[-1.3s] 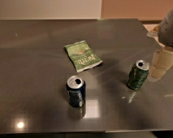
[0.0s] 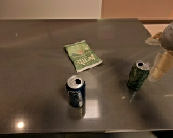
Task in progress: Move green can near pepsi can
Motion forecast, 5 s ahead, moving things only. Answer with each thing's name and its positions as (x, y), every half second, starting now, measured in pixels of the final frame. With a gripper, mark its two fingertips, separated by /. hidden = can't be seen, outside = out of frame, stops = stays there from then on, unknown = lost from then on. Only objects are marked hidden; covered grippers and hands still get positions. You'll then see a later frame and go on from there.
green soda can: (138, 75) (138, 75) (138, 75) (138, 76) (137, 77) (130, 75) (124, 72) (114, 74) (107, 79) (102, 85) (101, 87)
robot gripper: (146, 42)/(152, 80) (143, 47)/(149, 85) (140, 53)/(147, 91) (137, 61)/(141, 84) (135, 64)/(138, 80) (127, 62)/(130, 77) (120, 59)/(124, 74) (109, 61)/(114, 77) (102, 65)/(107, 83) (98, 71)/(103, 89) (96, 73)/(102, 92)

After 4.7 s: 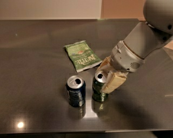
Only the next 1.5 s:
robot gripper: (96, 73)/(102, 92) (96, 73)/(102, 92) (95, 67)/(107, 98) (95, 61)/(112, 105)

